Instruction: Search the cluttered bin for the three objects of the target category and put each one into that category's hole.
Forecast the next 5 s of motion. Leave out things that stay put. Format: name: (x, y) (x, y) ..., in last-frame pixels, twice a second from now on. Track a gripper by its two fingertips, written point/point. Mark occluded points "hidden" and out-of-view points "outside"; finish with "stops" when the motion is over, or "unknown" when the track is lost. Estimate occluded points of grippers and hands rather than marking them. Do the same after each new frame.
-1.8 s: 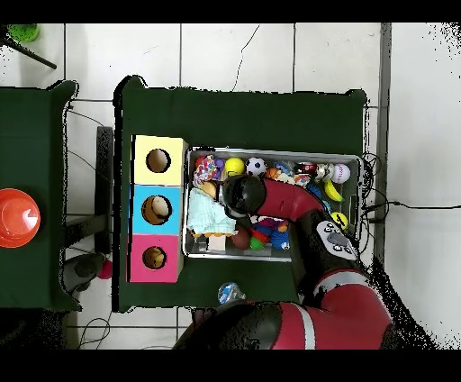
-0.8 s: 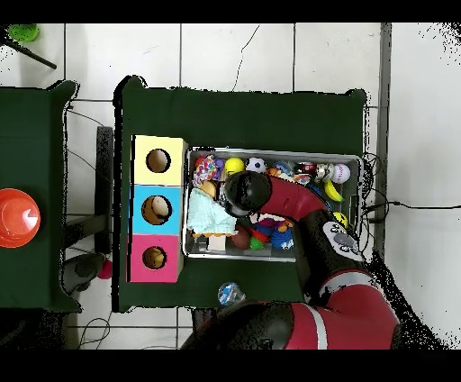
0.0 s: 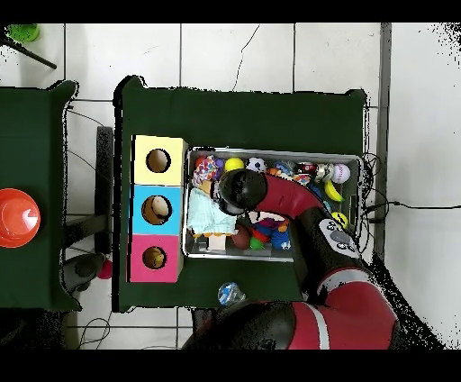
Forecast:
gripper: (224, 191)/(224, 191) (226, 187)/(226, 187) (229, 178)/(229, 178) (223, 177)/(237, 177) (223, 177)/(237, 177) (222, 174)/(235, 174) (220, 181)/(234, 180) (221, 188)/(234, 187) stops

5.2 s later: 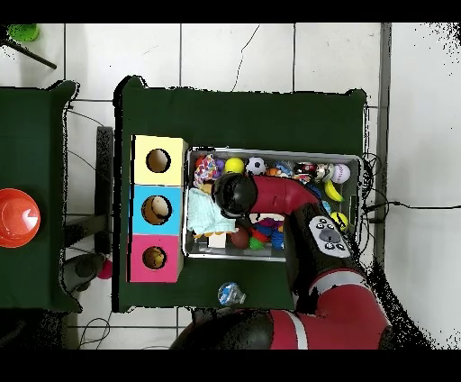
pink floral cloth: hidden hidden hidden hidden (228, 207) (230, 208) (234, 200) (236, 187) (237, 178) (235, 168) (233, 163)
light blue cloth: (208, 213) (207, 213) (207, 214) (209, 218) stops
gripper: (223, 191)/(236, 190) (222, 192)/(235, 191) (220, 196)/(232, 195) (222, 201)/(227, 201) (225, 205)/(225, 205) (231, 205)/(231, 205) (239, 192)/(239, 192) (240, 176)/(240, 176) (237, 168)/(237, 168) (235, 153)/(235, 153) (241, 147)/(241, 147)

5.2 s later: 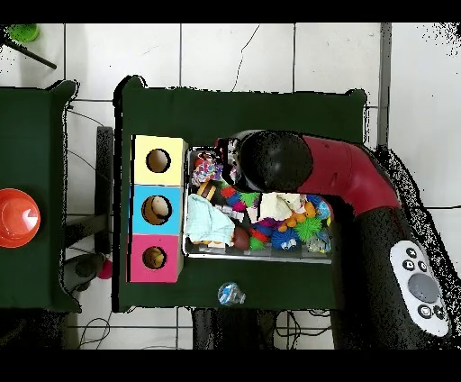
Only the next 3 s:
pink floral cloth: (233, 163) (231, 180) (227, 203) (214, 215) (205, 223) (196, 224) (182, 224)
gripper: (241, 146)/(241, 146) (240, 165)/(240, 165) (231, 191)/(231, 191) (214, 204)/(214, 204) (204, 212)/(204, 212) (197, 208)/(197, 208) (180, 212)/(180, 212)

